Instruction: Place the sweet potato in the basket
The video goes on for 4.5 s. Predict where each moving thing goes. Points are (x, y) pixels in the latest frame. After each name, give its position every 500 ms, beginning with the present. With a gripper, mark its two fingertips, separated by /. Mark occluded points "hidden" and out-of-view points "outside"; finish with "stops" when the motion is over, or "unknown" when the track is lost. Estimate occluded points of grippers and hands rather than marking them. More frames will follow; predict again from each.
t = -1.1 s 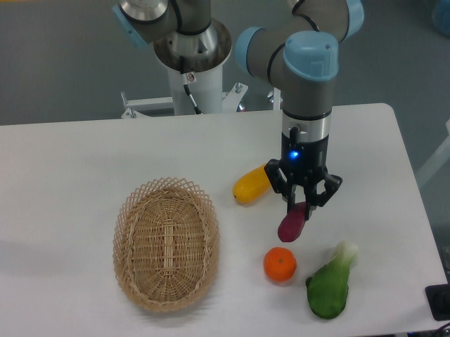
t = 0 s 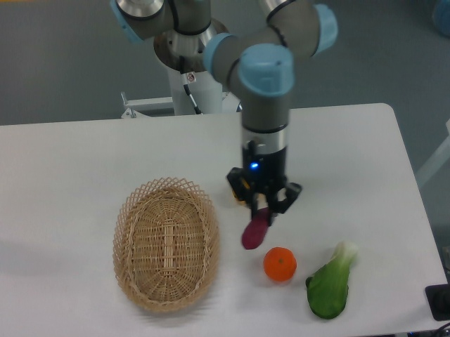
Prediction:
purple sweet potato: (256, 228) (201, 239) (167, 245) (161, 246) (164, 248) (169, 250) stops
gripper: (268, 221)/(259, 218) (201, 233)/(192, 229) (179, 236)/(171, 232) (173, 240)/(165, 235) (180, 245)/(157, 231) (186, 255)/(153, 237) (220, 242)/(183, 228) (240, 225)/(200, 208) (268, 201)/(232, 178) (312, 179)/(274, 156)

